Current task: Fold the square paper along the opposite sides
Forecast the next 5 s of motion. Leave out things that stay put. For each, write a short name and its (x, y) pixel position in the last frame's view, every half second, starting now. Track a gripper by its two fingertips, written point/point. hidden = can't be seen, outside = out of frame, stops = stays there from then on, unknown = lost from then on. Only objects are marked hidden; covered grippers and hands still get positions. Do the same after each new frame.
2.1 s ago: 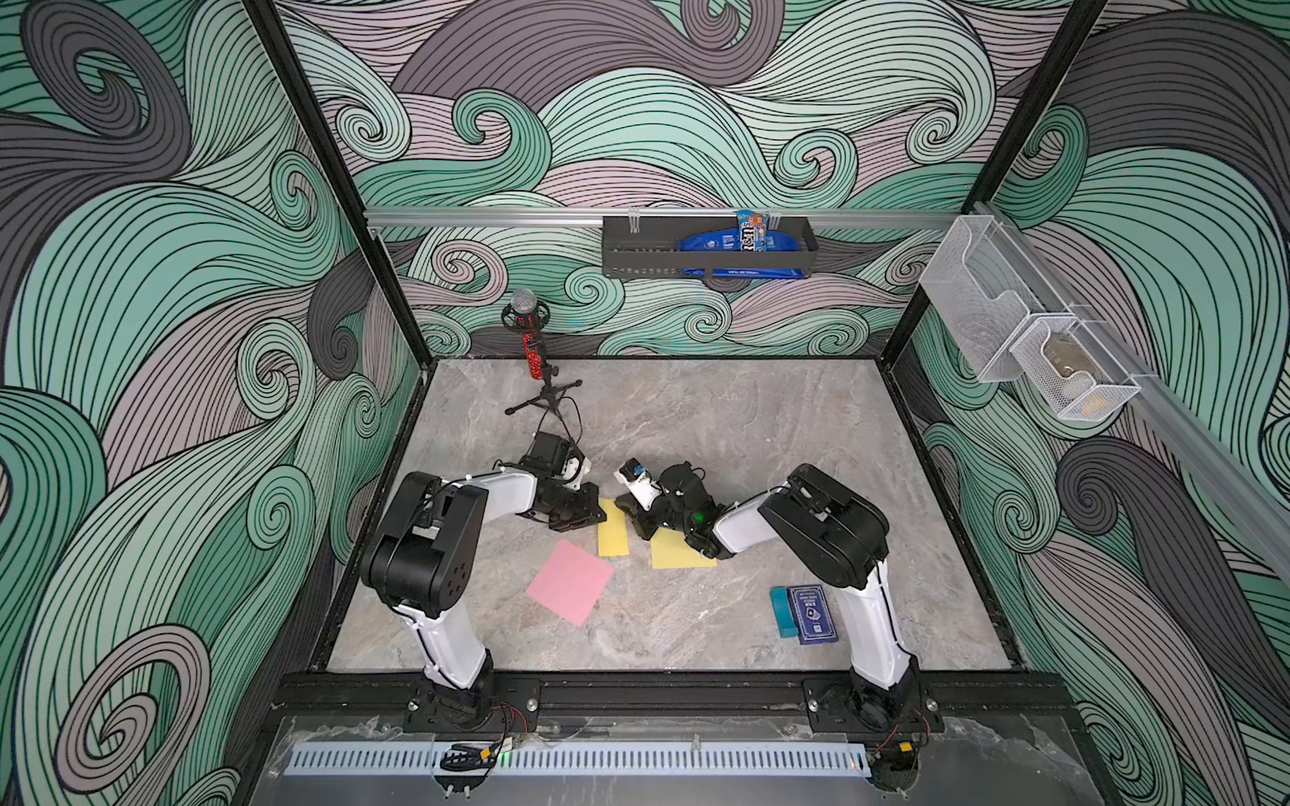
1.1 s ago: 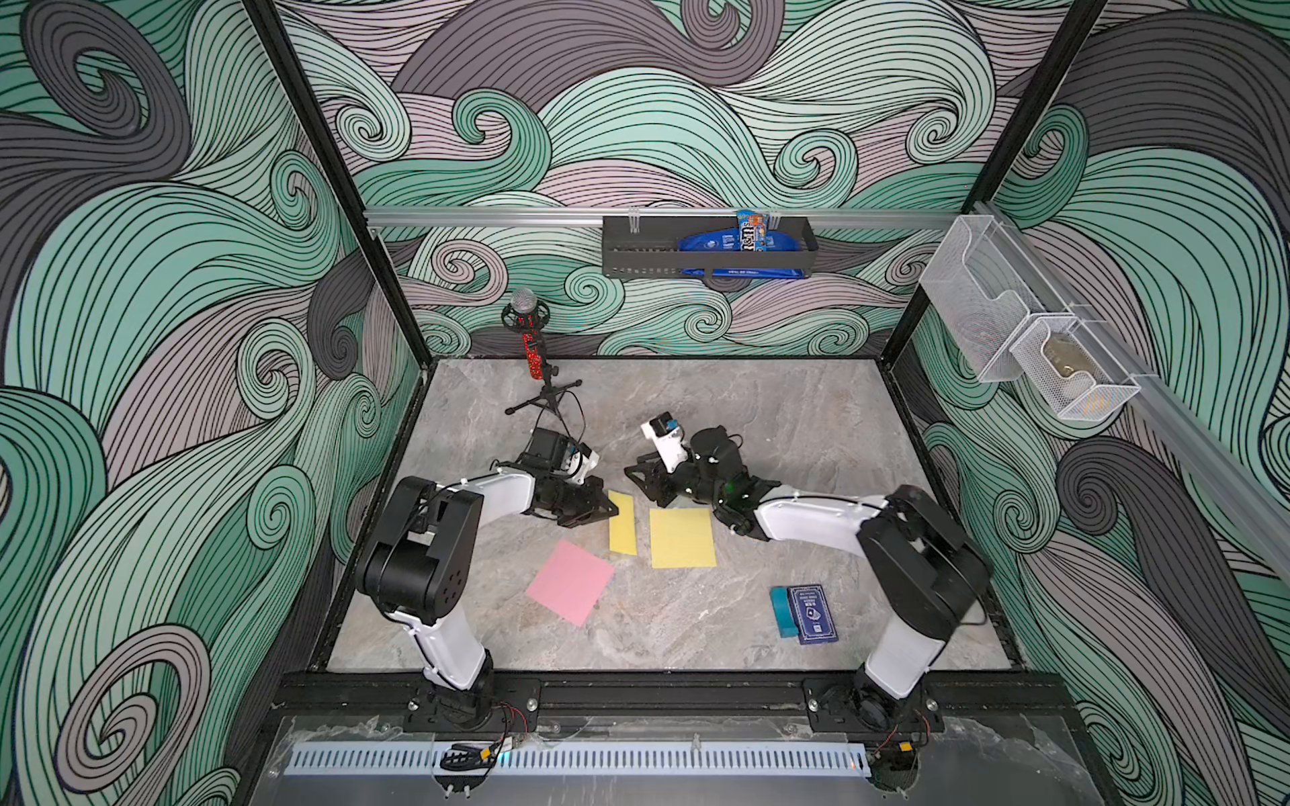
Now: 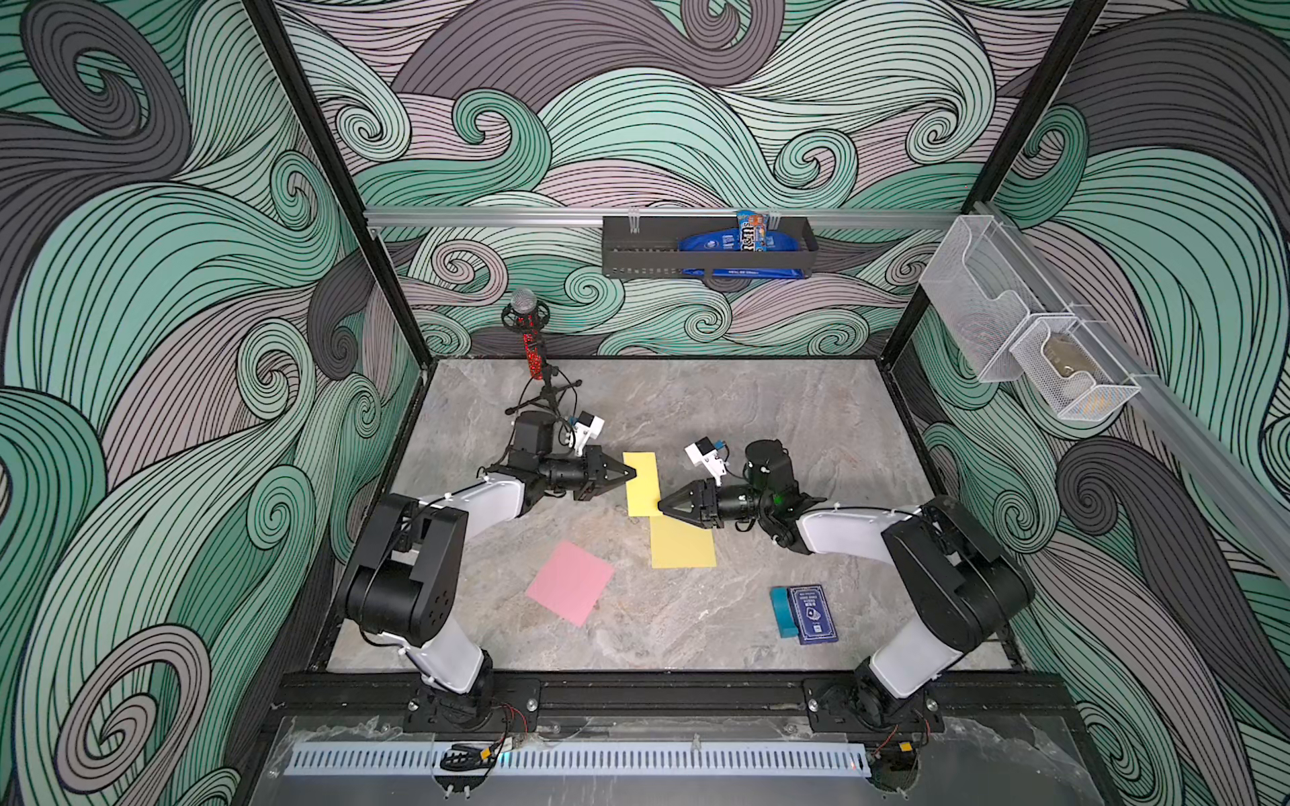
folded yellow paper: (641, 484) (641, 484) (651, 464) (674, 425) stops
left gripper: (637, 474)/(637, 474) (635, 474)/(635, 474) (631, 472)/(631, 474) (622, 477)/(622, 483) (620, 491)/(620, 495) (623, 493)/(623, 497) (655, 522)/(655, 526) (672, 533)/(672, 535) (677, 536)/(677, 536) (674, 536)/(674, 536) (662, 528)/(662, 528)
right gripper: (657, 504)/(659, 508) (655, 507)/(656, 508) (664, 486)/(664, 486) (681, 442)/(681, 442) (682, 437)/(682, 438) (694, 443)/(694, 447) (710, 514)/(710, 518) (702, 532)/(702, 536) (691, 538)/(691, 542) (679, 537)/(679, 539) (680, 523)/(683, 527)

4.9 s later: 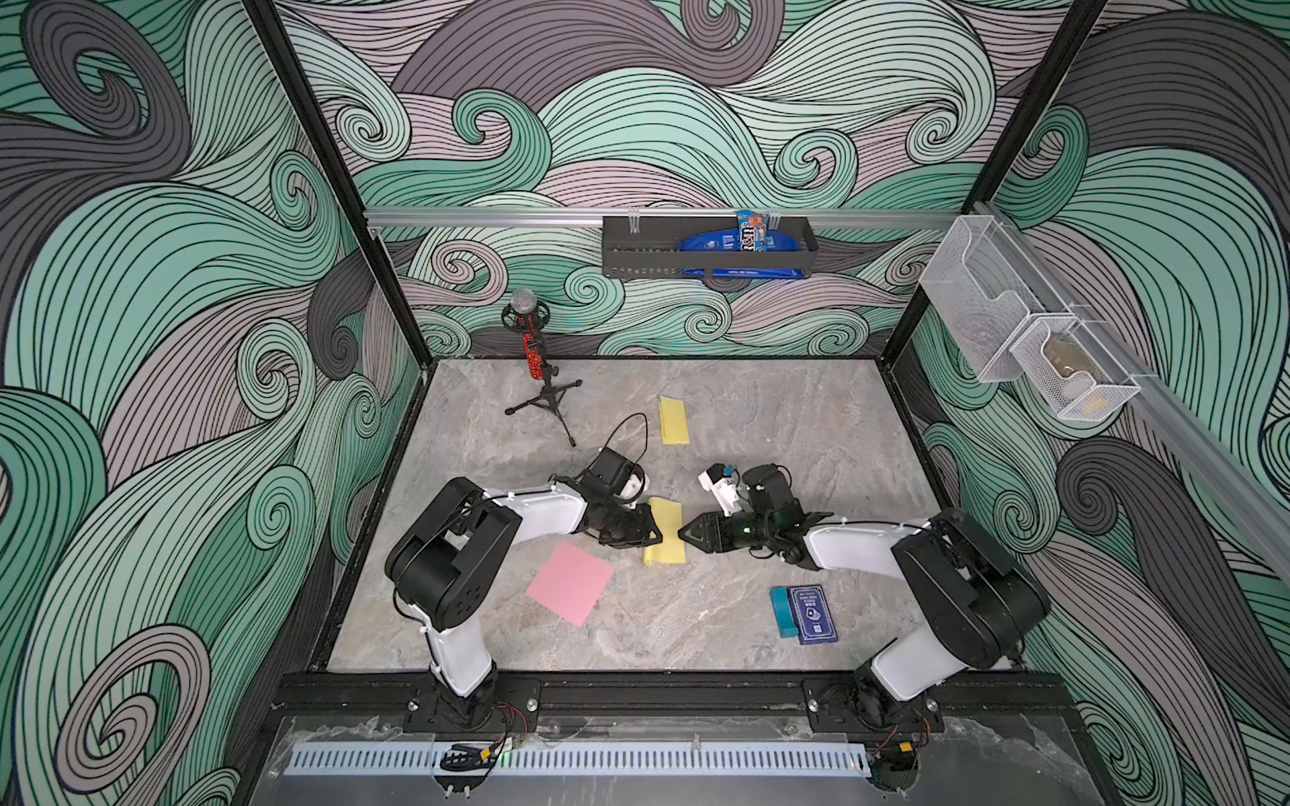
yellow paper sheet: (663, 532) (657, 482) (661, 480) (662, 473) (655, 457) (653, 469) stops
left gripper: (663, 538)/(663, 538) (655, 490)/(655, 490) (659, 490)/(659, 490) (657, 482)/(657, 482) (647, 465)/(647, 465) stops
right gripper: (677, 532)/(679, 536) (693, 486)/(695, 490) (673, 488)/(675, 494) (668, 479)/(668, 480) (669, 463)/(669, 463) (671, 474)/(671, 474) (671, 474)/(671, 476) (671, 470)/(671, 472) (663, 474)/(663, 476) (678, 479)/(678, 482) (677, 472)/(677, 476)

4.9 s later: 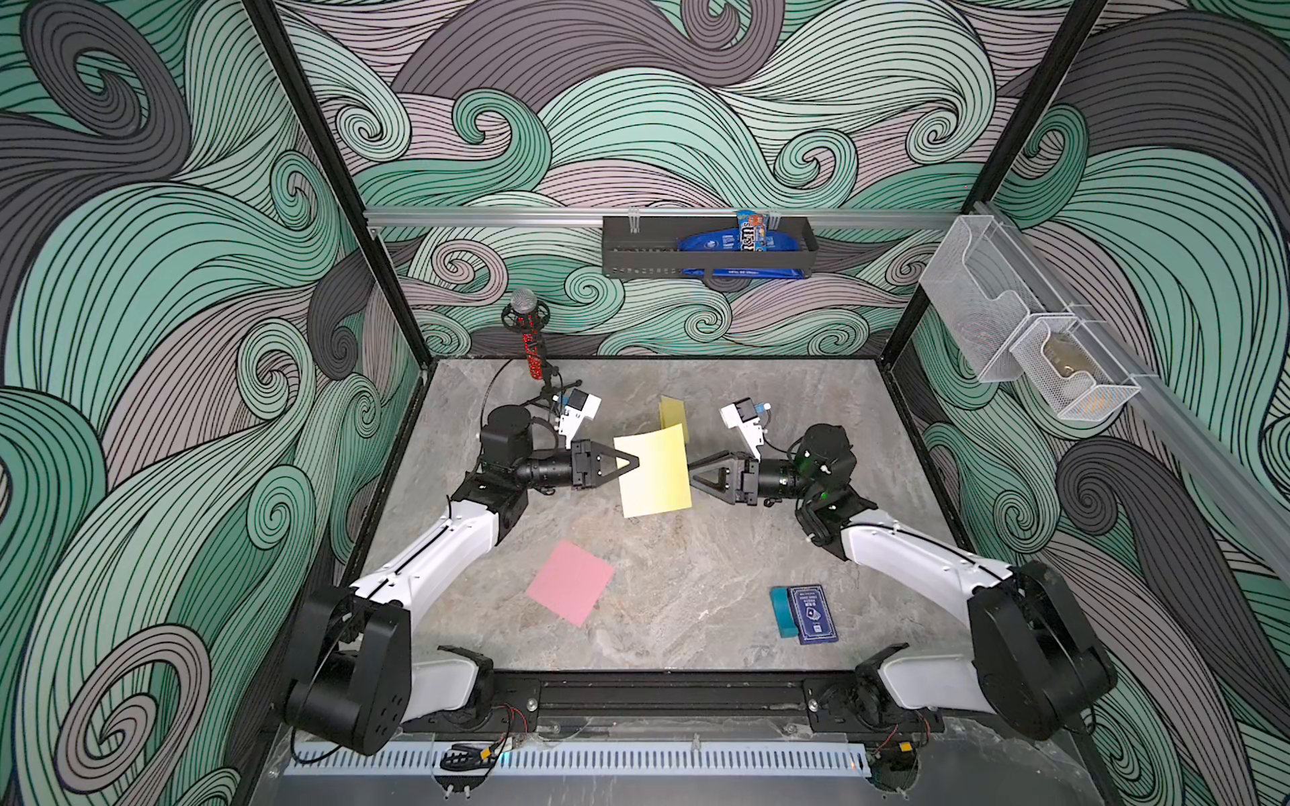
right gripper: (681, 469)/(681, 474) (659, 482)/(659, 486) (639, 491)/(640, 495) (625, 496)/(627, 500) stops

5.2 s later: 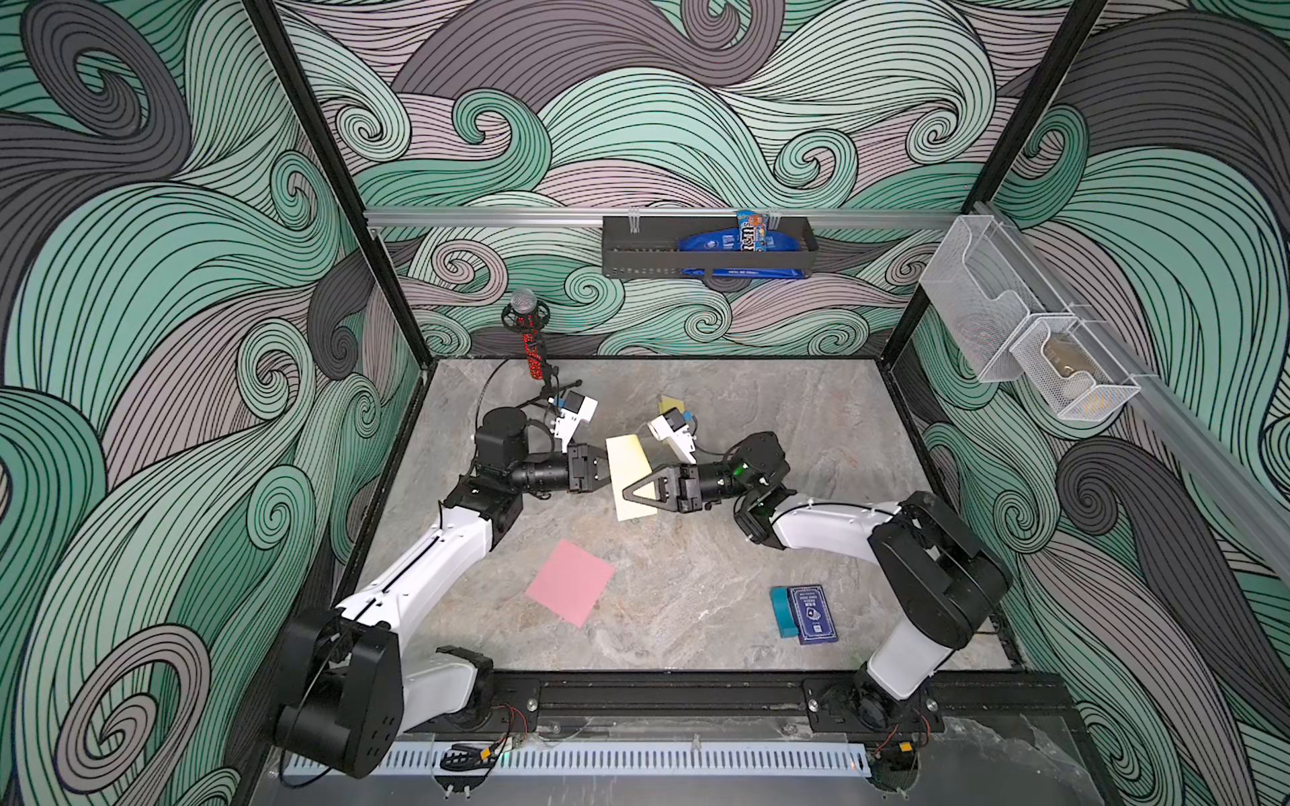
yellow paper sheet: (631, 478) (635, 476) (641, 474) (638, 479) (635, 472) (628, 511) (631, 535) (637, 552) stops
left gripper: (633, 465)/(633, 465) (611, 439)/(613, 445) (619, 465)/(621, 472) (631, 464)/(631, 470) (633, 457)/(633, 458) (631, 497)/(631, 497) (634, 521)/(634, 521) (639, 538)/(639, 538) stops
right gripper: (623, 494)/(623, 494) (625, 492)/(625, 492) (631, 490)/(631, 490) (627, 495)/(627, 495) (640, 492)/(641, 496) (682, 530)/(693, 499) (672, 539)/(682, 511) (647, 538)/(653, 526) (648, 541)/(654, 531) (648, 540)/(654, 529) (640, 534)/(646, 524)

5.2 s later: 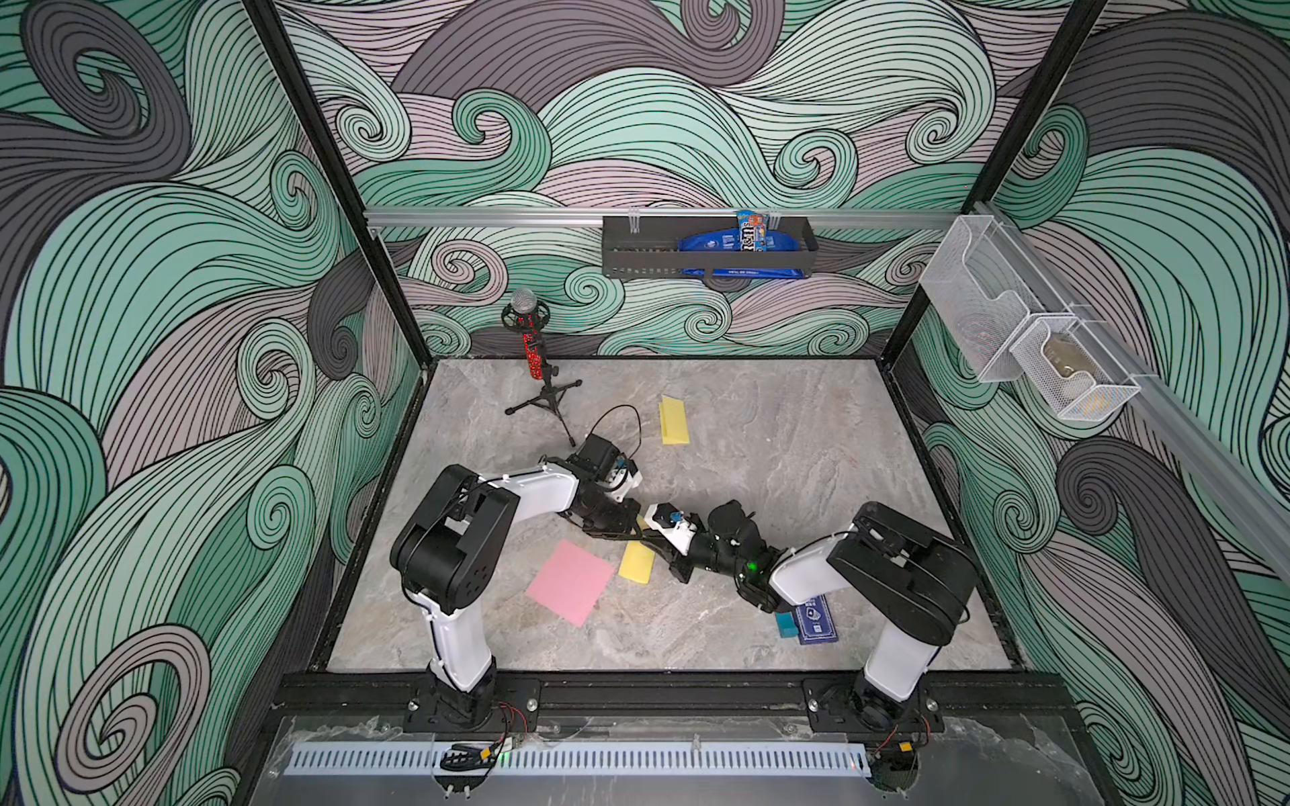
right gripper: (637, 532)/(643, 522) (642, 553)/(648, 543) (645, 576)/(651, 566) (655, 584)/(659, 572) (648, 549)/(653, 537) (645, 523)/(652, 511) (653, 520)/(661, 508) (642, 536)/(648, 524) (641, 556)/(647, 544) (641, 560)/(647, 548) (642, 568)/(648, 556)

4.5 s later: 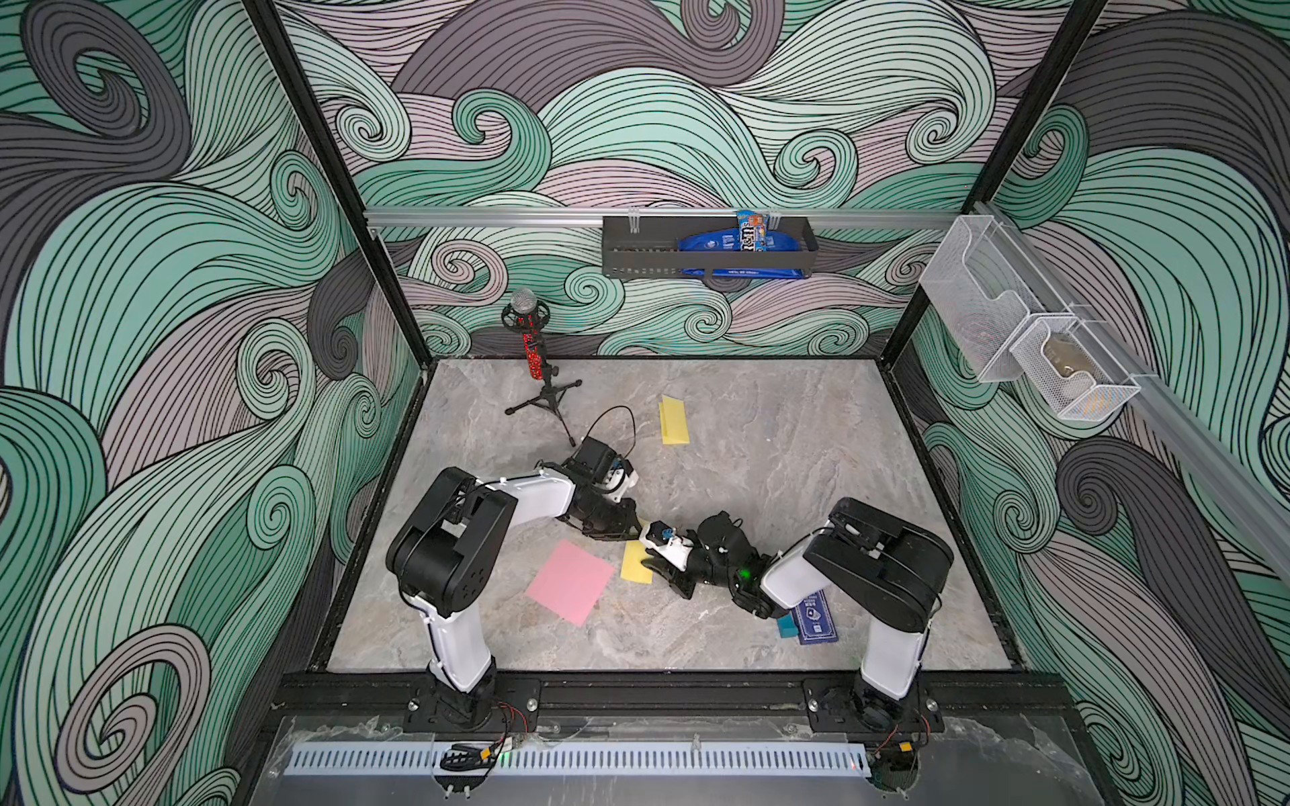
right gripper: (641, 560)/(647, 548) (642, 568)/(648, 556) (644, 578)/(651, 566) (652, 587)/(656, 575) (648, 550)/(654, 538) (648, 526)/(654, 513) (657, 524)/(663, 512) (660, 526)/(666, 513) (651, 545)/(657, 533) (643, 564)/(649, 552) (645, 584)/(651, 572)

